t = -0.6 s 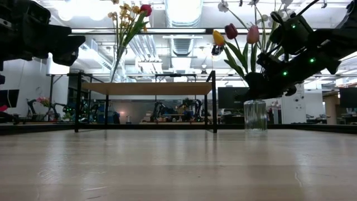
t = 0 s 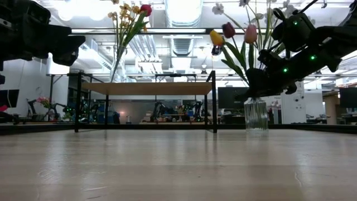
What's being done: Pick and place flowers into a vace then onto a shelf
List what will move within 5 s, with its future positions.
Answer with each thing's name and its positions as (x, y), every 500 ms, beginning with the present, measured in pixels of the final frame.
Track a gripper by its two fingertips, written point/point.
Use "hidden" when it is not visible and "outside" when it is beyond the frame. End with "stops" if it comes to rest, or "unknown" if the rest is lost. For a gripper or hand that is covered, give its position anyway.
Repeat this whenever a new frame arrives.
ribbed glass vase with flowers: (256, 111) (250, 97) (243, 83) (220, 52) (186, 50) (177, 62) (178, 67) stops
robot's right gripper: (246, 96)/(250, 96) (246, 96)/(250, 96) (237, 76)/(240, 78) (216, 30)/(218, 35) (180, 33)/(183, 36) (170, 45)/(173, 47) (174, 53)/(177, 56) (173, 53)/(178, 56) (178, 44)/(185, 51) (216, 34)/(214, 43) (266, 23)/(260, 31)

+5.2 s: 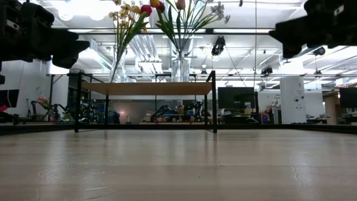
robot's right gripper: (274, 28)/(268, 33) (278, 43)/(277, 44) (278, 55)/(277, 56) (276, 60)/(275, 61) stops

